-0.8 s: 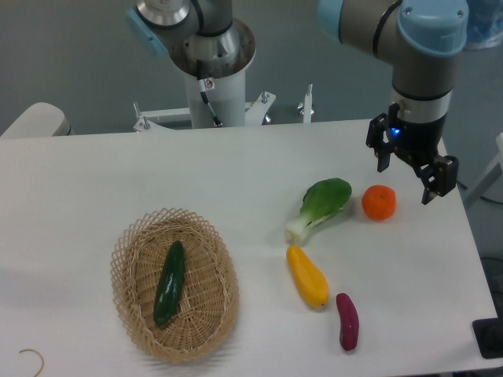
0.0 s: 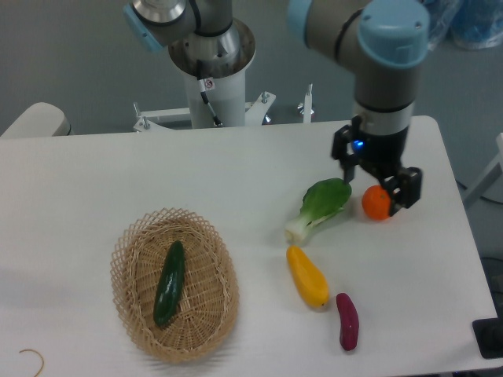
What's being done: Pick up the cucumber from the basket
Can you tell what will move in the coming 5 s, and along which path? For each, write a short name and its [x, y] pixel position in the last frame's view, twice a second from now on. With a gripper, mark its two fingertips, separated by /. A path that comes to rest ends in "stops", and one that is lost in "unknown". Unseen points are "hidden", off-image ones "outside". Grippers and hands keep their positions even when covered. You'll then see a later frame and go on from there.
dark green cucumber: [170, 283] [170, 283] [170, 283] [170, 283] [170, 283] [170, 283] [170, 283] [170, 284] [174, 286] [211, 285] [292, 252]
gripper: [392, 213]/[351, 183] [301, 237]/[253, 216] [231, 248]/[182, 235] [210, 264]/[166, 254] [205, 272]/[163, 267] [193, 274]/[152, 266] [193, 276]/[153, 268] [181, 278]/[166, 274] [180, 281]/[166, 277] [217, 280]/[202, 275] [305, 248]/[289, 241]

